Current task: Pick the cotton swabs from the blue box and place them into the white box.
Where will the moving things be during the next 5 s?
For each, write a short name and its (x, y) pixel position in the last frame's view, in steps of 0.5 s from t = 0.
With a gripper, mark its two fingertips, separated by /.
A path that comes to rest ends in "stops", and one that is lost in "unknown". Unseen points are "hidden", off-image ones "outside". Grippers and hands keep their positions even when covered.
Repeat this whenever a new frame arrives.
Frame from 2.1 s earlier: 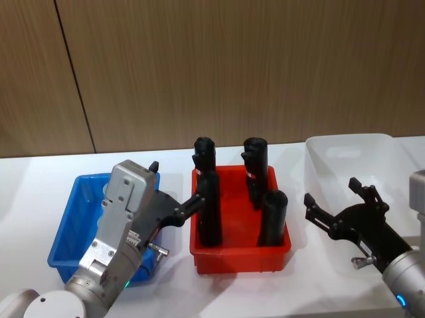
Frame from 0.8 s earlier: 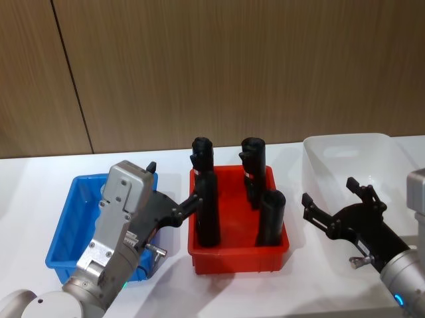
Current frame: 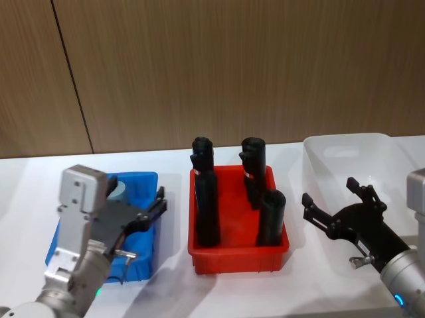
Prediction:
cotton swab jar with blue lid: hidden (112, 234) (112, 234) (112, 234) (112, 234) (113, 233) (116, 226) (123, 208) (140, 192) (167, 199) (196, 215)
robot's left gripper: (116, 183)/(161, 194) (89, 205)/(132, 209) (81, 219)/(122, 222) (85, 227)/(124, 230) (86, 227)/(124, 231) (98, 225)/(125, 229) (104, 221)/(129, 224) (108, 195)/(133, 202) (127, 177)/(152, 189) (159, 180)/(180, 196) (191, 195)/(209, 216)

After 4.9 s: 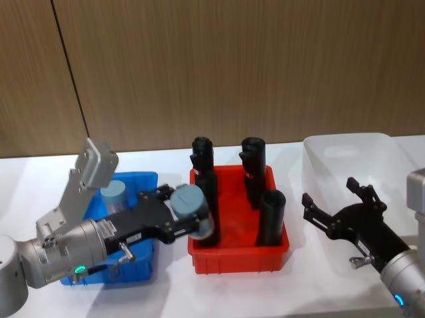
cotton swab jar with blue lid: (192, 212) (214, 229) (218, 231) (218, 232) (217, 232) (217, 232) (217, 232) (217, 232) (217, 232) (217, 232) (212, 233)
robot's left gripper: (185, 192)/(204, 212) (210, 207)/(225, 231) (213, 210)/(227, 234) stops
robot's right gripper: (305, 196)/(348, 180) (305, 196)/(348, 180) (305, 196)/(348, 180) (298, 204)/(338, 186) (281, 225)/(315, 199) (263, 250)/(291, 216) (245, 262)/(269, 224) (227, 262)/(250, 224) (211, 259)/(234, 220) (199, 260)/(222, 220) (195, 254)/(213, 224)

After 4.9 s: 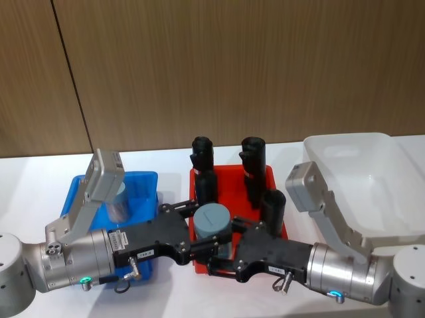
cotton swab jar with blue lid: (212, 233) (212, 234) (212, 233) (219, 231) (246, 224) (291, 210) (339, 188) (363, 174) (352, 205) (345, 226) (345, 227)
robot's left gripper: (214, 210)/(228, 235) (214, 210)/(228, 235) (213, 209)/(229, 237) (209, 205)/(231, 242) (209, 205)/(231, 242) (210, 205)/(231, 242) (210, 205)/(231, 242) (209, 205)/(231, 242) (209, 205)/(231, 242) (208, 203)/(231, 239) (201, 194)/(230, 227)
robot's right gripper: (196, 255)/(214, 223) (193, 252)/(209, 226) (192, 251)/(207, 226) (197, 250)/(212, 224) (224, 240)/(240, 216) (269, 223)/(286, 203) (318, 198)/(339, 182) (349, 179)/(372, 166) (352, 176)/(384, 161) (346, 178)/(382, 161) (324, 188)/(362, 171)

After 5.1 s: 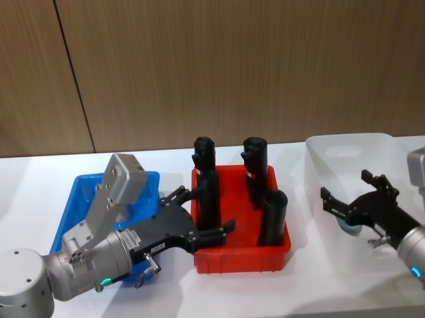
robot's left gripper: (200, 193)/(229, 226) (189, 185)/(224, 214) (177, 178)/(215, 204) (160, 171)/(202, 193) (153, 169)/(197, 189) stops
robot's right gripper: (321, 189)/(360, 172) (307, 195)/(349, 179) (305, 196)/(348, 180) (305, 196)/(348, 180) (305, 196)/(348, 180) (301, 200)/(343, 184) (285, 212)/(323, 194) (273, 211)/(309, 194) (263, 210)/(297, 193) (252, 212)/(283, 197) (253, 209)/(271, 200)

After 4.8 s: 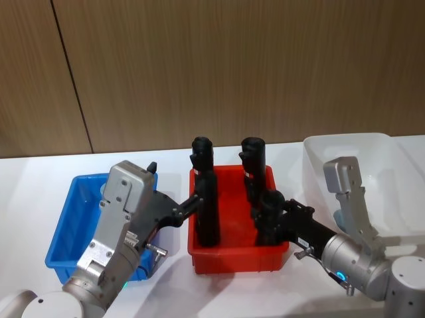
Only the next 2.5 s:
black folded umbrella: (270, 219) (267, 215) (276, 186) (310, 145) (343, 131) (363, 134)
robot's right gripper: (252, 210)/(274, 199) (253, 204)/(267, 196) (259, 173)/(272, 166) (297, 121)/(312, 115) (341, 100)/(356, 95) (356, 115)/(370, 111)

